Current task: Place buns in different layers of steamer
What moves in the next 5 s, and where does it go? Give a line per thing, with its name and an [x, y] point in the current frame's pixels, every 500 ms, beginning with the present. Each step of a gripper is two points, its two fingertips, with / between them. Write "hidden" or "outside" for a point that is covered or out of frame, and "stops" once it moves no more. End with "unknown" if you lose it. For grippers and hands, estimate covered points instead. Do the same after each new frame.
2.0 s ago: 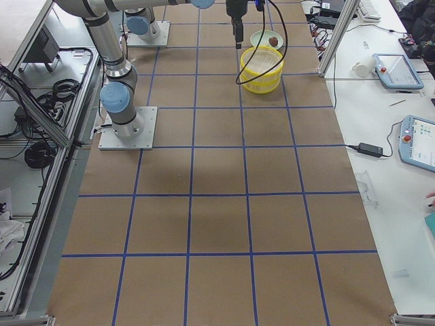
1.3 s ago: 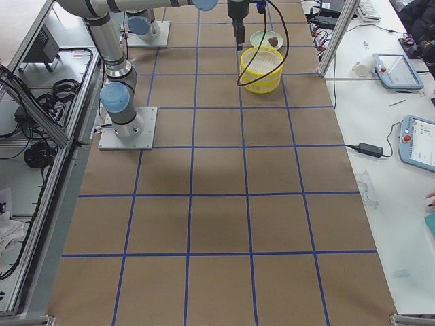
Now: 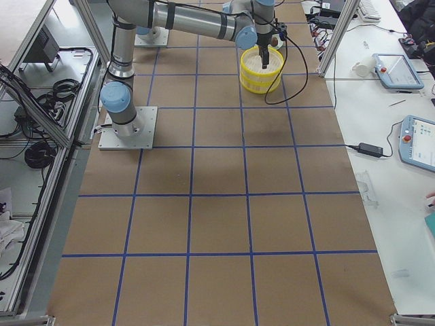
yellow upper steamer layer: [262, 65] [262, 65] [262, 65] [260, 64] [258, 63] [258, 64] [258, 64] [255, 66] [250, 68] stops
robot's left gripper: [258, 24]/[268, 28] [262, 35]/[272, 38] [262, 40]/[272, 44] [261, 43]/[269, 47] [264, 46]/[266, 47] [268, 39]/[269, 39] [270, 31]/[271, 32] [271, 30]/[272, 31] [266, 45]/[266, 45] [260, 59]/[262, 60] [258, 51]/[264, 55]
robot's right gripper: [261, 55]/[264, 68] [263, 61]/[265, 73] [262, 66]/[264, 79] [262, 70]/[264, 82] [262, 76]/[263, 80] [261, 79]/[262, 80] [262, 76]/[262, 78] [260, 81]/[260, 83] [255, 84]/[255, 85] stops

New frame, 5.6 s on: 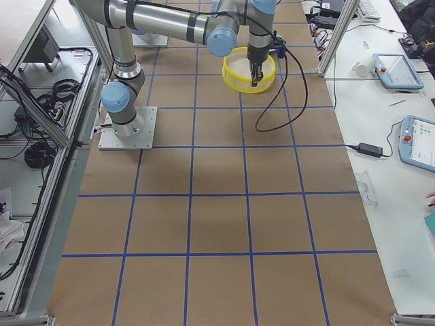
yellow upper steamer layer: [249, 70] [249, 70] [250, 69] [251, 67] [252, 62] [253, 59] [253, 56] [257, 58] stops
robot's left gripper: [259, 27]/[266, 33] [259, 21]/[266, 28] [263, 27]/[269, 33] [267, 32]/[273, 39] [268, 36]/[274, 42] [269, 38]/[275, 45] [269, 38]/[275, 44] [272, 41]/[274, 44] [272, 37]/[273, 38] [270, 32]/[271, 33] [269, 29]/[270, 30]
robot's right gripper: [254, 85]/[255, 87] [254, 85]/[255, 86] [254, 85]/[255, 86] [255, 82]/[256, 84] [256, 76]/[256, 77] [256, 71]/[256, 72] [256, 65]/[256, 66] [259, 69]/[260, 70] [258, 70]/[258, 72] stops

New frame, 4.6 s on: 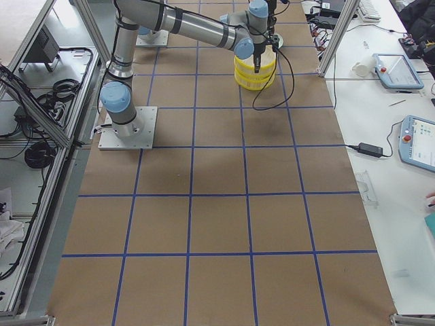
brown bun: hidden hidden hidden hidden hidden hidden hidden hidden [260, 31] [258, 43] [257, 57]
robot's left gripper: [270, 32]/[271, 33] [269, 29]/[270, 30] [269, 29]/[270, 30] [268, 28]/[269, 29] [266, 27]/[267, 28] [266, 27]/[267, 28] [265, 25]/[266, 26] [265, 19]/[266, 20] [261, 28]/[262, 29] [258, 44]/[260, 45] [257, 46]/[266, 49]
robot's right gripper: [257, 72]/[257, 73] [257, 73]/[257, 74] [258, 74]/[258, 75] [258, 74]/[258, 75] [258, 75]/[258, 76] [258, 75]/[258, 77] [259, 69]/[259, 77] [255, 56]/[256, 68] [238, 41]/[241, 54] [230, 33]/[235, 46] [230, 34]/[235, 47]

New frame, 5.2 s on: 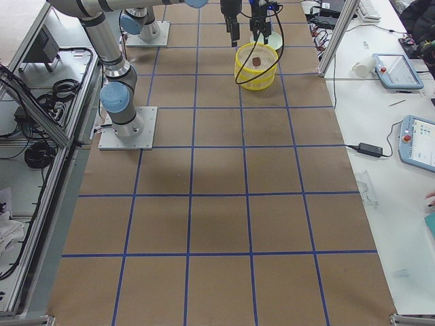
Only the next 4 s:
robot's left gripper: [257, 43]/[267, 46] [253, 21]/[260, 26] outside outside outside outside outside stops

